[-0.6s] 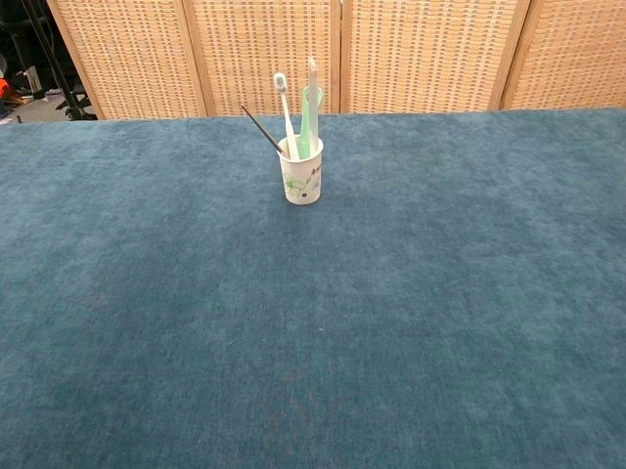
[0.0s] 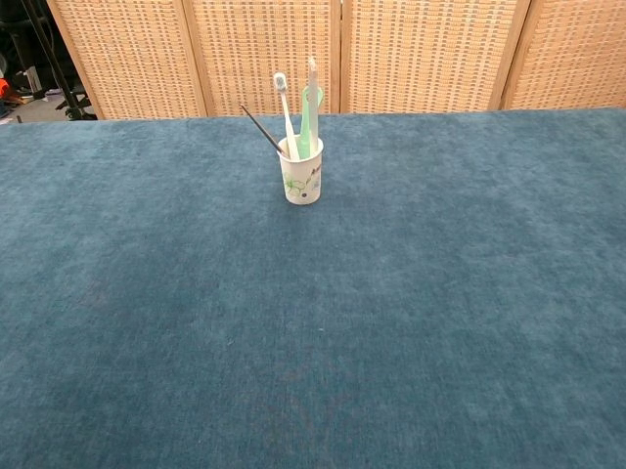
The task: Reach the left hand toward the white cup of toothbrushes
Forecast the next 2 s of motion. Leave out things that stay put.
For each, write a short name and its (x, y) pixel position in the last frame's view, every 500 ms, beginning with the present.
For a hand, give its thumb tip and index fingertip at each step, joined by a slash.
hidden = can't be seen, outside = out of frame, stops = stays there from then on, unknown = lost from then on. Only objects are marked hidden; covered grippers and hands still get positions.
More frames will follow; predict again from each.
left robot hand: outside outside (78, 125)/(126, 82) (202, 154)/(243, 125) (227, 161)/(265, 135)

